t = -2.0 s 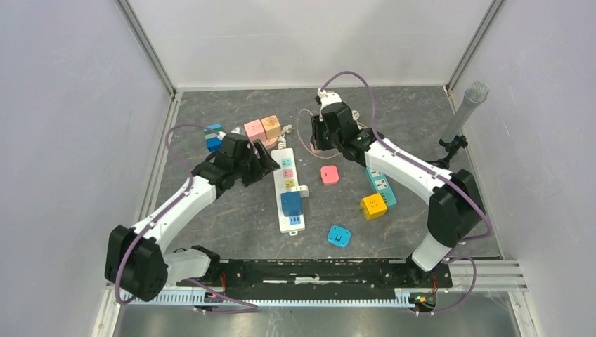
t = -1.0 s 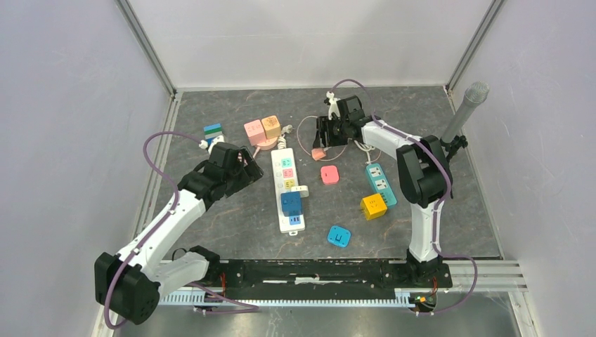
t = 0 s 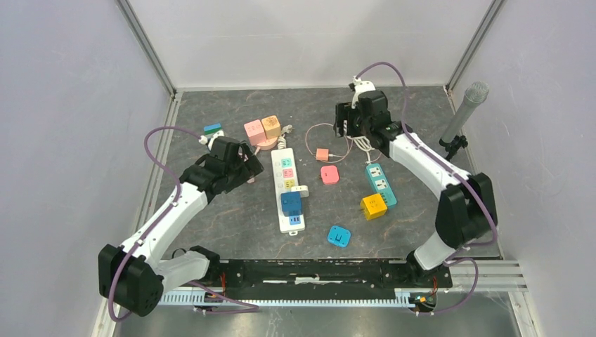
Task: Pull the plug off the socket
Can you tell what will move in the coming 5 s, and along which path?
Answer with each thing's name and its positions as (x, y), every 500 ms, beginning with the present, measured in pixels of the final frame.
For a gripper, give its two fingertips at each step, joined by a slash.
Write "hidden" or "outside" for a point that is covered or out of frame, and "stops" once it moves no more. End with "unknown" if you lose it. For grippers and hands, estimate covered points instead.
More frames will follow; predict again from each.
small white plug adapter: (300, 191) (300, 191) (300, 191) (300, 191) (292, 191) (284, 193) (285, 194) (286, 195) (286, 195) (288, 193) (298, 180)
dark blue cube adapter: (292, 203) (292, 203) (292, 203) (291, 203) (283, 204) (274, 206) (275, 206) (276, 206) (276, 206) (277, 204) (281, 206)
robot's left gripper: (240, 180)/(262, 166) (259, 183)/(278, 174) (264, 189)/(281, 181) (258, 193)/(276, 185) (250, 193)/(270, 184) (252, 193)/(272, 188) (261, 215)/(276, 210) (261, 214)/(279, 207) (265, 211)/(279, 204) (268, 212)/(281, 204) (271, 213)/(283, 206)
robot's right gripper: (335, 127)/(355, 124) (313, 161)/(333, 151) (313, 202)/(319, 182) (303, 195)/(304, 183) (295, 191)/(295, 188) (286, 196)/(287, 193) (288, 196)/(290, 192) (289, 195)/(290, 192) (289, 196)/(290, 192) (290, 192)/(291, 189) (302, 179)/(303, 176)

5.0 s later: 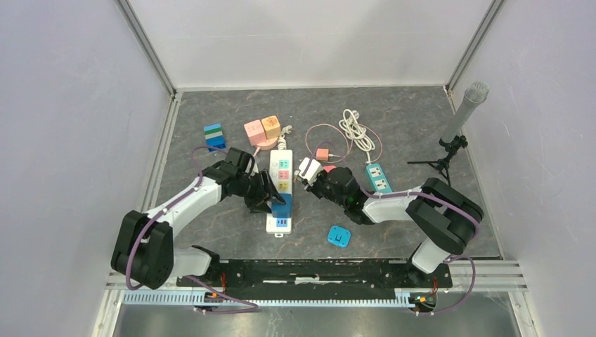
white power strip: (280, 192) (280, 192) (280, 192) (280, 192) (280, 192) (280, 192) (280, 192) (280, 192) (283, 192) (290, 192) (298, 191)
small white plug adapter: (299, 179) (304, 168) (315, 190) (321, 196) (326, 202) (328, 202) (328, 202) (328, 202) (328, 202) hidden (328, 202)
dark blue cube adapter: (281, 206) (282, 206) (282, 206) (282, 206) (282, 206) (282, 206) (282, 206) (282, 206) (285, 206) (295, 205) (306, 203)
robot's left gripper: (271, 213)/(284, 206) (273, 212)/(285, 205) (269, 210)/(284, 202) (265, 201)/(286, 191) (263, 190)/(285, 181) (249, 181)/(272, 174) (232, 184)/(256, 174) (204, 187)/(228, 171) (201, 195)/(224, 178) (216, 194)/(238, 178) (253, 195)/(272, 183)
robot's right gripper: (302, 179)/(304, 176) (306, 168)/(308, 166) (317, 190)/(319, 188) (326, 198)/(326, 198) (330, 205)/(333, 203) (335, 186)/(348, 180) (301, 173)/(325, 160) (265, 199)/(284, 178) (268, 205)/(285, 184) (288, 209)/(305, 189) (297, 201)/(318, 186)

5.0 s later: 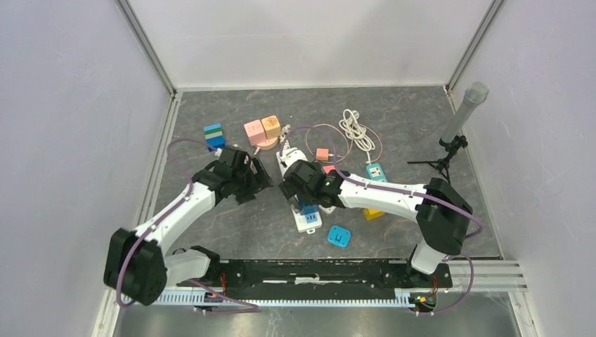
robot's left gripper: (255, 195)/(274, 184) (278, 190)/(291, 181) (281, 190)/(293, 182) (283, 196)/(294, 190) (285, 195)/(295, 190) (286, 195)/(296, 190) stops

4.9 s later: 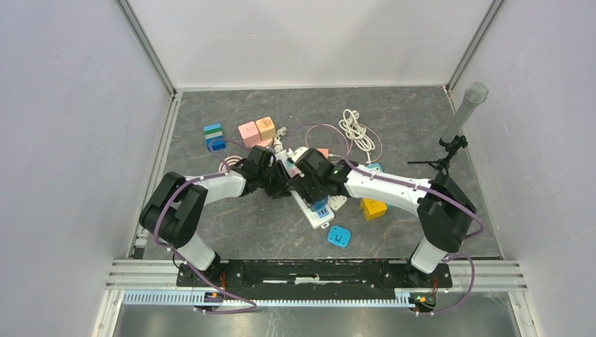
dark blue cube adapter: (317, 199) (300, 175) (320, 176) (341, 177) (350, 171) hidden (347, 160) stops
pink cube adapter: (249, 133) (249, 133) (249, 133) (249, 133) (249, 133) (249, 133) (249, 135) (249, 134) (248, 147) (242, 181) (242, 186)
orange cube adapter: (265, 128) (265, 128) (265, 128) (265, 128) (265, 128) (265, 128) (265, 128) (265, 128) (265, 140) (262, 175) (262, 180)
round pink socket: (259, 139) (259, 139) (259, 139) (259, 139) (259, 139) (259, 139) (259, 139) (259, 139) (259, 151) (254, 186) (254, 191)
robot's left gripper: (290, 194)/(298, 189) (290, 194)/(298, 189) (283, 198)/(294, 191) (271, 203)/(290, 194) (256, 191)/(280, 182) (234, 177)/(259, 167) (229, 139)/(250, 128) (240, 129)/(256, 120) (240, 144)/(255, 136) (234, 176)/(250, 171) (230, 182)/(250, 176)
robot's right gripper: (306, 199)/(320, 187) (293, 183)/(308, 172) (333, 171)/(349, 165) (344, 177)/(360, 173) (337, 169)/(360, 161) (313, 181)/(326, 173) (306, 187)/(320, 177) (303, 182)/(318, 170) (287, 168)/(302, 156) (275, 173)/(289, 161) (264, 185)/(272, 177)

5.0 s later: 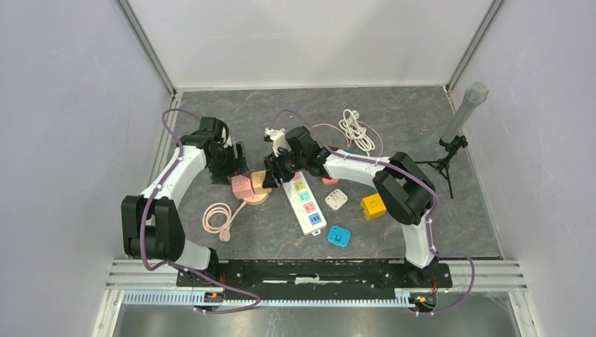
robot's right gripper: (264, 185)/(272, 178) (263, 184)/(272, 176) (262, 183)/(270, 177) (260, 178)/(271, 170) (262, 169)/(271, 163) (261, 172)/(271, 165) (260, 174)/(266, 169) (261, 174)/(265, 169) (261, 175)/(265, 171) (257, 178)/(263, 170) (252, 182)/(259, 171)

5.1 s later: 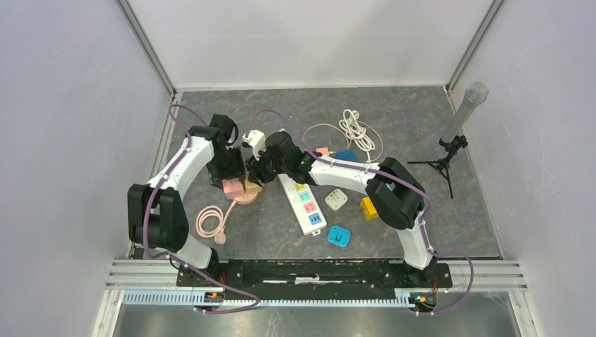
pink cube adapter: (233, 187) (231, 188) (228, 185) (215, 179) (209, 186) (209, 187) (218, 177) stops
robot's left gripper: (226, 187)/(243, 183) (224, 189)/(241, 183) (222, 184)/(239, 179) (205, 180)/(223, 174) (197, 188)/(214, 181) (201, 191)/(220, 184) (200, 173)/(224, 161) (214, 203)/(234, 187) (219, 206)/(232, 188) (224, 202)/(233, 190) (232, 207)/(240, 196)
robot's right gripper: (252, 183)/(259, 172) (248, 184)/(255, 173) (247, 182)/(255, 172) (252, 180)/(266, 165) (260, 180)/(276, 164) (264, 183)/(279, 168) (263, 184)/(279, 169) (255, 180)/(274, 166) (244, 188)/(264, 174) (242, 184)/(258, 173) (256, 190)/(270, 180)

